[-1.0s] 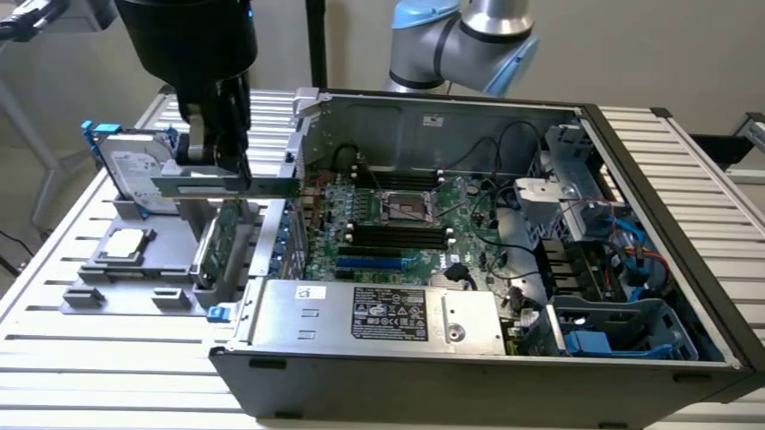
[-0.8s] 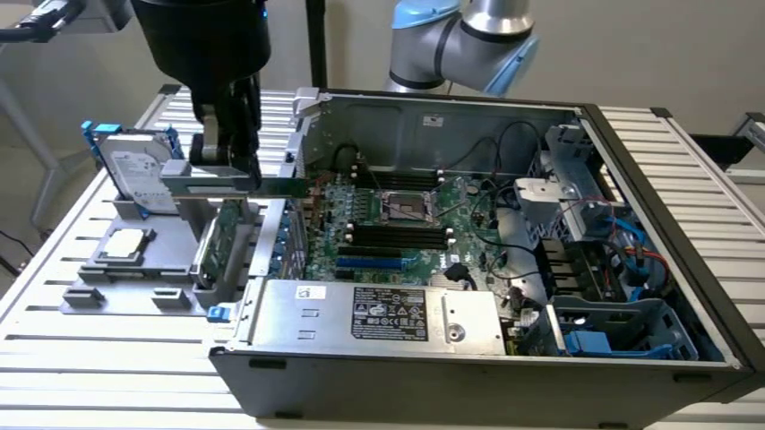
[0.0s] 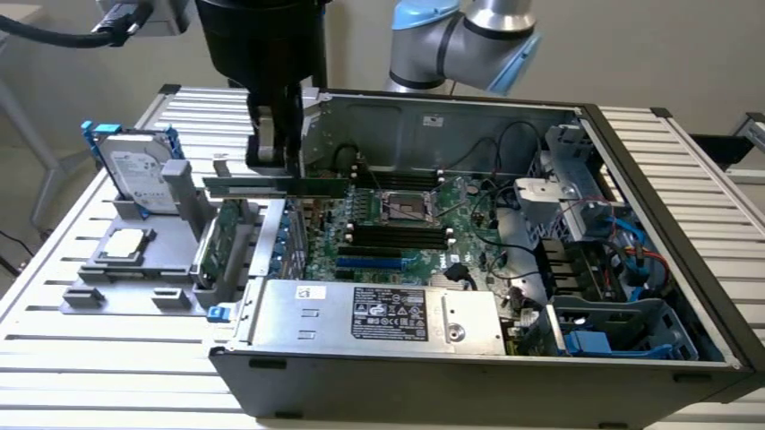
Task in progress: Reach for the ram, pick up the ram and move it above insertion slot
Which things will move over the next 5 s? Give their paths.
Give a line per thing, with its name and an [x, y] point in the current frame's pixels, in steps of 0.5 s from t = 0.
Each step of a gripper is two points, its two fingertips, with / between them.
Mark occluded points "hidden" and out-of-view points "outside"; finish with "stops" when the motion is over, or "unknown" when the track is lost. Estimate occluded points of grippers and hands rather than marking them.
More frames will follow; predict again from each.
green RAM stick: [276, 188] [302, 188] [326, 187] [348, 183] [367, 178] [379, 169] [389, 163] [397, 158] [401, 156] stops
gripper: [293, 186]/[293, 188] [318, 186]/[318, 188] [341, 185]/[341, 187] [365, 182]/[365, 185] [381, 176]/[381, 178] [393, 168]/[393, 170] [402, 161]/[403, 163] [409, 157]/[410, 158] [414, 155]/[414, 157] stops

